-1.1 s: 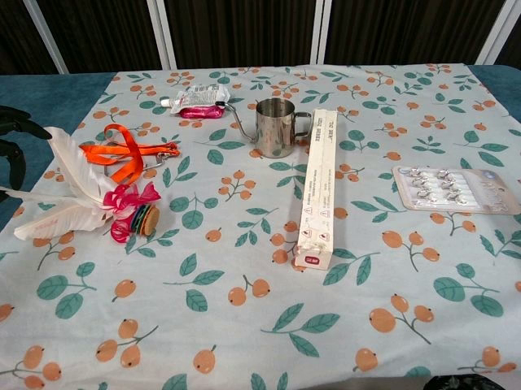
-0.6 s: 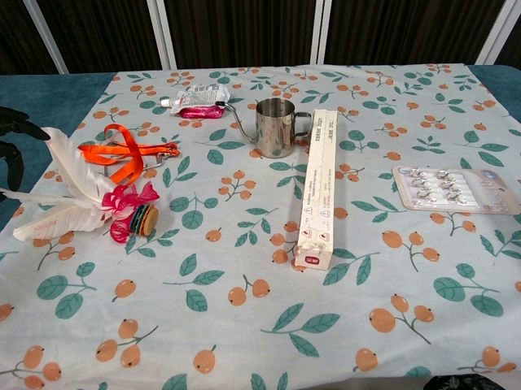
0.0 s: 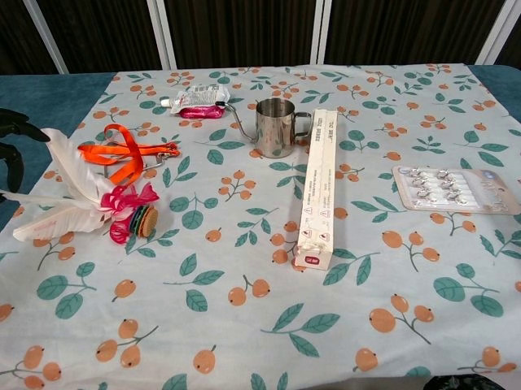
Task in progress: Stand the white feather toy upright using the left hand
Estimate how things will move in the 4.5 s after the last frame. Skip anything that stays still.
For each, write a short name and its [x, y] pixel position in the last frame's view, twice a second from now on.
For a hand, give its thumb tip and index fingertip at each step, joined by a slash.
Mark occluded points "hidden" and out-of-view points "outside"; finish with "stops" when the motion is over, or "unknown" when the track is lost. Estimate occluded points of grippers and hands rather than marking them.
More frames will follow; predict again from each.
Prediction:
white feather shuttlecock toy: [86, 199] [95, 193] [114, 180] [150, 181] [176, 189] [179, 165] [180, 152] stops
left robot hand: [3, 197]/[13, 190] [28, 176]/[36, 170] [75, 151]/[83, 146] [129, 141]/[138, 137] [161, 141]/[170, 136] [174, 128]/[182, 121] [172, 134]/[211, 90] [120, 110]/[147, 36] [60, 59]/[0, 16] outside

